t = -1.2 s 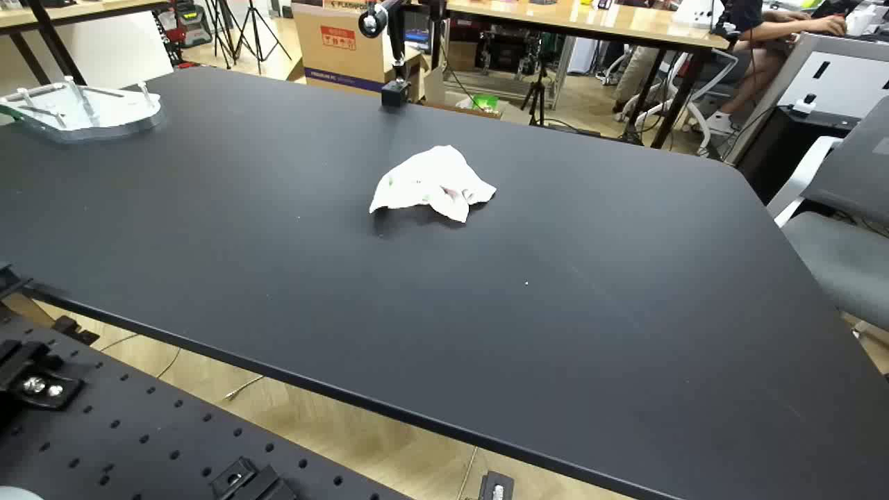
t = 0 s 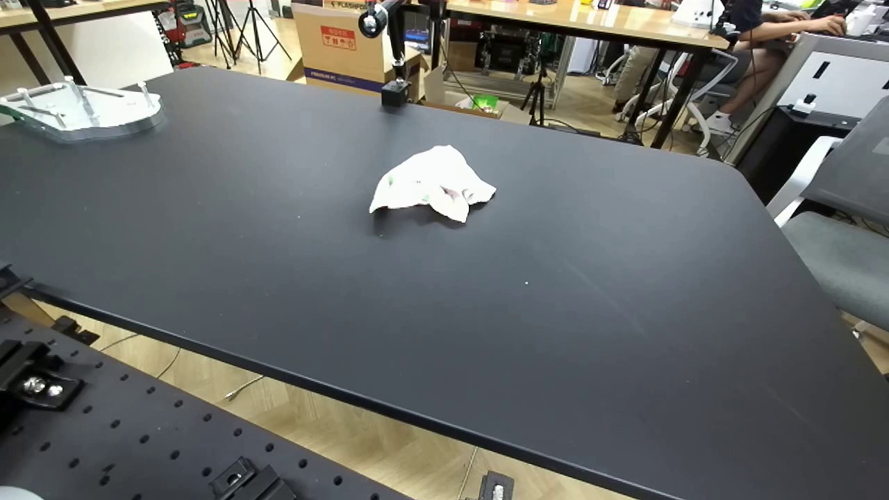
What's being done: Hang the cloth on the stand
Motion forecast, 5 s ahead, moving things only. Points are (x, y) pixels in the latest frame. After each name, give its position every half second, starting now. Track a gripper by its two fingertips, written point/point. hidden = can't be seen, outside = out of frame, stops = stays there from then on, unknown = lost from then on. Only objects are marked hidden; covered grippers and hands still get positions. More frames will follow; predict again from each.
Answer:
white patterned cloth: (433, 183) (433, 183) (433, 183) (433, 183) (433, 183) (433, 185) (452, 146) (427, 87) (395, 25) (380, 17) (370, 30)
black two-finger gripper: outside (418, 118)/(508, 122) (404, 162)/(481, 164) (408, 174)/(472, 168) (420, 180)/(464, 168) (428, 179)/(444, 176) (456, 93)/(466, 95) outside outside outside outside

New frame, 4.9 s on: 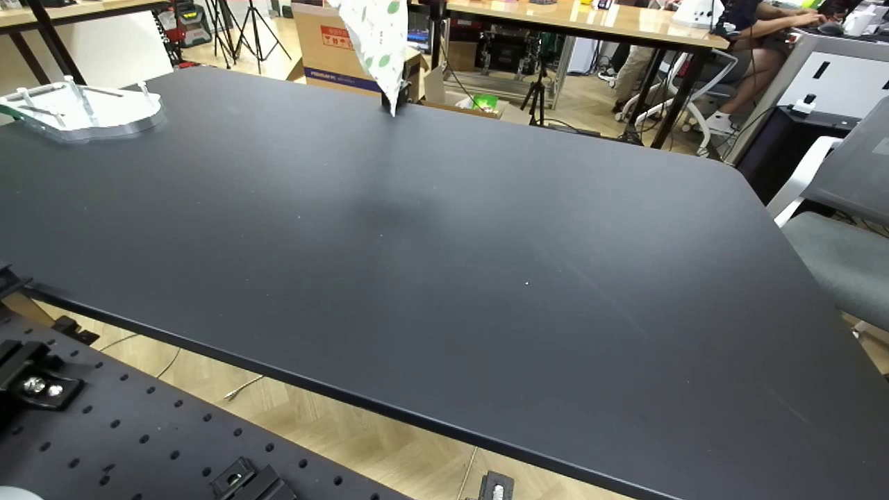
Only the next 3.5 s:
white patterned cloth: (374, 25) (364, 41) (381, 39) (384, 39) (386, 40) (380, 37) (374, 33) (369, 31)

